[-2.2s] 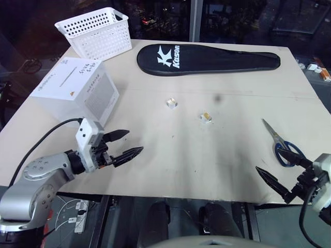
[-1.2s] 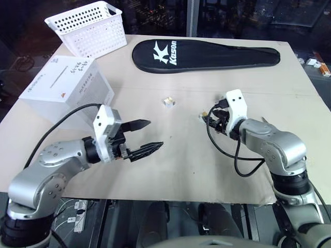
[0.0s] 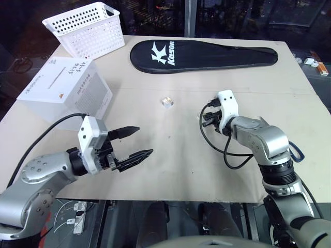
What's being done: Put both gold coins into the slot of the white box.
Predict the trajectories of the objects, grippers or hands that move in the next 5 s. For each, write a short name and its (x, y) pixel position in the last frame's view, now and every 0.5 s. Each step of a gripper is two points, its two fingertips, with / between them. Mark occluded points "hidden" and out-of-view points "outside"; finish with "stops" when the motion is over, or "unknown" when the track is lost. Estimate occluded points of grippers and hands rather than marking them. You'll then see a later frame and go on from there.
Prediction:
gold coin: (203, 115) (195, 110) (185, 104) (179, 100) (179, 98) (157, 87) (71, 59) (53, 66) (54, 73) hidden hidden
left gripper: (140, 128)/(154, 150) (152, 117)/(162, 133) (167, 104)/(172, 113) (176, 97)/(179, 102) (175, 97)/(179, 101) (154, 86)/(157, 89) (69, 58)/(71, 60) (52, 64)/(54, 66) (54, 72)/(55, 74) (57, 72)/(60, 74) (93, 91)/(100, 97)
right gripper: (203, 116)/(206, 114) (196, 112)/(199, 109) (187, 106)/(190, 102) (182, 103)/(184, 98) (181, 104)/(184, 98) (178, 104)/(184, 91) (176, 95)/(185, 65) (170, 92)/(178, 61) (167, 93)/(176, 61) (166, 95)/(176, 66) (164, 101)/(175, 86)

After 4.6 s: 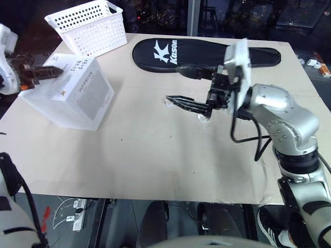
gold coin: (170, 100) (167, 100) (167, 100) (167, 100) (167, 99) (168, 93) (167, 85) (164, 76) (163, 77) (156, 72) (101, 63)
left gripper: (60, 69)/(64, 71) (101, 97)/(109, 104) (110, 108)/(120, 116) (108, 111)/(119, 119) (107, 111)/(118, 119) (112, 107)/(122, 115) (132, 95)/(139, 100) (159, 78)/(162, 80) (160, 77)/(164, 79) (152, 70)/(156, 73) (98, 61)/(101, 63)
right gripper: (165, 97)/(175, 69) (164, 102)/(175, 90) (165, 103)/(172, 97) (167, 102)/(170, 99) (167, 100)/(169, 98) (167, 93)/(169, 91) (167, 85)/(169, 82) (166, 76)/(168, 74) (164, 77)/(167, 74) (163, 82)/(169, 75) (176, 98)/(184, 71)

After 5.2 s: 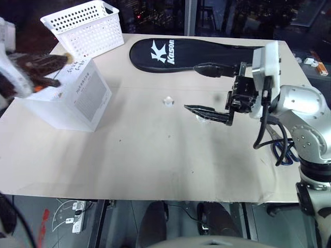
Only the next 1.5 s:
gold coin: (68, 59) (58, 69) (55, 75) hidden
left gripper: (66, 57)/(68, 59) (57, 67)/(59, 69) (56, 74)/(59, 75) (64, 69)/(68, 72)
right gripper: (184, 106)/(193, 68) (187, 108)/(198, 70) (189, 109)/(201, 73) (190, 109)/(203, 72)

